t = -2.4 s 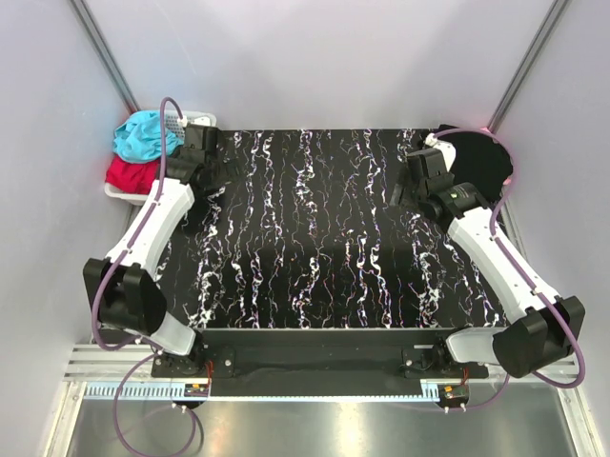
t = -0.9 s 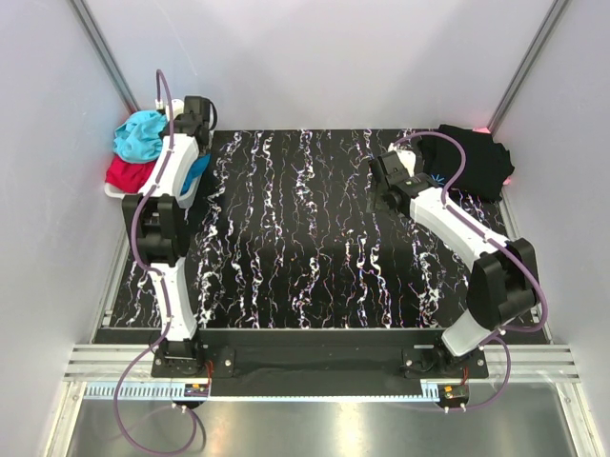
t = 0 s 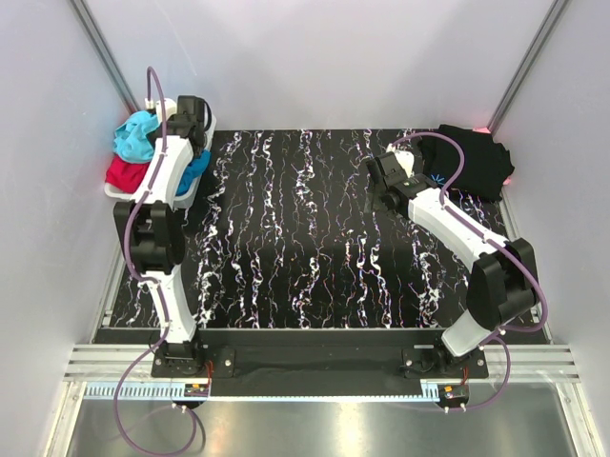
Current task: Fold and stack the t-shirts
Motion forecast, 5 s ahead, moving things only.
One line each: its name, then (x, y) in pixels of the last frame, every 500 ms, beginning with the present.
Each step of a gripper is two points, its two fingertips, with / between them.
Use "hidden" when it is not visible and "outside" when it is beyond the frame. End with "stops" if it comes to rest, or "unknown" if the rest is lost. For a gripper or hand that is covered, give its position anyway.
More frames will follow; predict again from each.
blue t-shirt: (191, 172) (191, 172) (192, 171) (235, 165) (310, 235) (334, 261) stops
robot's left gripper: (163, 166)/(181, 157) (184, 179)/(184, 179) (201, 155)/(201, 155) (232, 117)/(232, 117) (237, 124)/(270, 123) (234, 195)/(267, 190) (261, 226)/(288, 224) (278, 272)/(306, 276) (295, 284)/(323, 292) (306, 281)/(334, 290) (309, 282)/(337, 291)
robot's right gripper: (374, 209)/(396, 212) (375, 209)/(396, 212) (375, 212)/(396, 215) (375, 220)/(396, 224) (373, 207)/(395, 214) (376, 213)/(400, 218) (380, 233)/(398, 237) (407, 267)/(421, 272) (412, 270)/(425, 277) (407, 257)/(420, 263) (415, 263)/(421, 267)

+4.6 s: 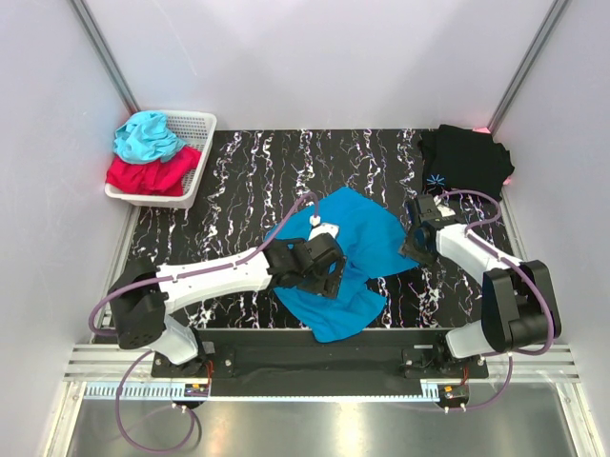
robot's left gripper: (306, 282)/(334, 291) (310, 283)/(338, 292) (329, 306)/(354, 321) (364, 296)/(385, 308) (375, 302)/(393, 312) (384, 297)/(395, 302) (366, 293)/(378, 298) (373, 301)/(386, 308) (381, 305)/(394, 313) (378, 295)/(392, 302) (378, 297)/(393, 305)
robot's right gripper: (406, 257)/(420, 263) (417, 264)/(420, 266) stops

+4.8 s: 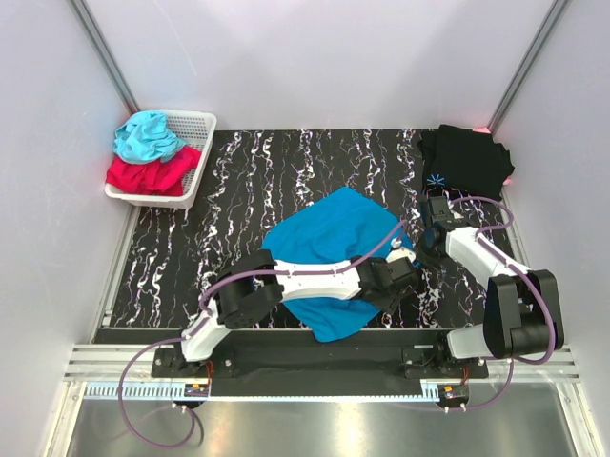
blue t-shirt: (334, 261) (334, 261) (334, 261) (333, 260) (332, 259) (332, 257) (341, 243) (349, 231) (339, 227) (324, 225) (332, 217)
robot's left gripper: (375, 297)/(390, 306) (384, 300)/(386, 301) (384, 299)/(384, 299) (375, 292)/(375, 292) (373, 284)/(373, 284) (361, 278)/(361, 278) (292, 230)/(292, 230) (226, 198)/(226, 198) (174, 177)/(174, 177) (150, 158)/(150, 158) (206, 123)/(206, 123)
robot's right gripper: (417, 263)/(419, 265) (417, 263)/(419, 264) (417, 262)/(420, 264) (411, 265)/(421, 270) (412, 256)/(412, 256) (418, 249)/(418, 249) (439, 220)/(439, 220) (472, 186)/(472, 186) (498, 163)/(498, 163) (505, 161)/(505, 161) (461, 135)/(461, 135)

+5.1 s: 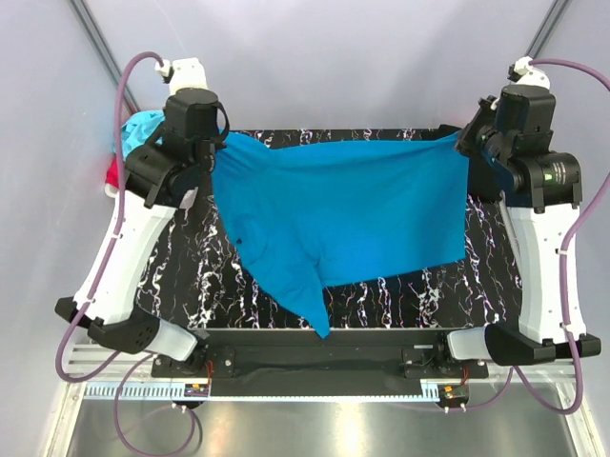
blue t-shirt: (336, 214) (300, 181) (320, 229) (330, 266) (327, 233) (327, 218) stops
robot's left gripper: (202, 127)/(202, 127) (129, 136)/(129, 136) (132, 120)/(132, 120) (254, 157)/(254, 157) (225, 152)/(225, 152) (222, 154)/(248, 145) (229, 155)/(259, 145) (257, 240)/(290, 236) (259, 259)/(291, 253) (265, 255)/(295, 249) (259, 265)/(289, 257)
robot's right gripper: (461, 134)/(461, 134) (493, 138)/(493, 138) (484, 129)/(484, 129) (400, 183)/(400, 183) (396, 138)/(396, 138) (383, 155)/(393, 159) (392, 151)/(402, 155) (397, 206)/(407, 210) (396, 231)/(406, 235) (398, 223)/(407, 225) (411, 226)/(420, 229)

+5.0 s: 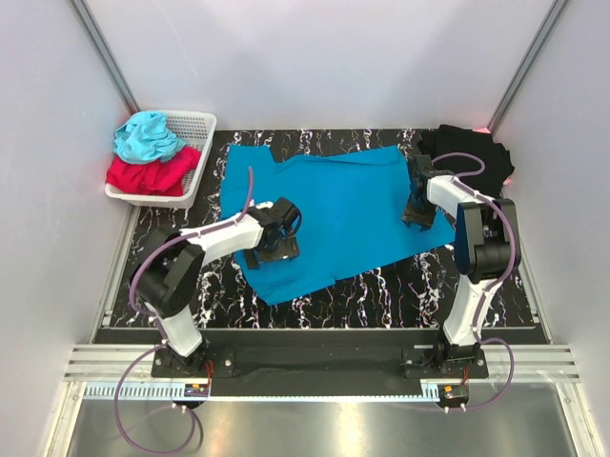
blue t-shirt: (327, 217) (328, 219) (330, 230) stops
robot's left gripper: (259, 266)/(288, 258) (250, 264)/(279, 253) (235, 236)/(262, 222) (236, 236)/(263, 224) (233, 198)/(263, 187) (238, 156)/(261, 142) (238, 144)/(258, 129) (247, 140)/(262, 123) (242, 151)/(259, 134) (250, 150)/(259, 140) (255, 150)/(256, 148)
robot's right gripper: (411, 226)/(420, 229) (409, 232)/(416, 235) (408, 269)/(413, 272) (401, 260)/(408, 263) (390, 199)/(401, 202) (395, 190)/(404, 193) (388, 183)/(396, 186) (384, 184)/(392, 187) (384, 185)/(391, 188) (384, 190)/(391, 193) (385, 192)/(391, 195)

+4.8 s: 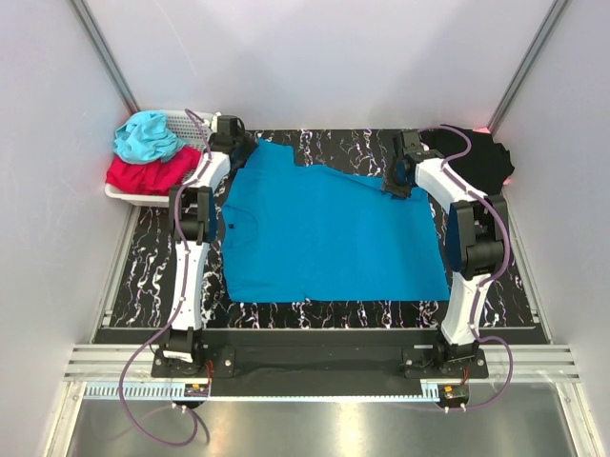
robot's left gripper: (253, 149)/(257, 144) (255, 150)/(255, 150) (257, 150)/(257, 150) (256, 143)/(256, 143) (254, 147)/(254, 147) (253, 142)/(253, 142) (254, 143)/(254, 143) (253, 140)/(253, 140) (251, 134)/(251, 134) stops
robot's right gripper: (385, 194)/(391, 196) (385, 190)/(391, 193) (385, 192)/(392, 195) (397, 199)/(407, 204) (406, 197)/(416, 201) (412, 192)/(422, 197) (415, 193)/(420, 195) (416, 195)/(423, 198) (416, 195)/(422, 198) (419, 198)/(419, 198) (421, 197)/(421, 197)

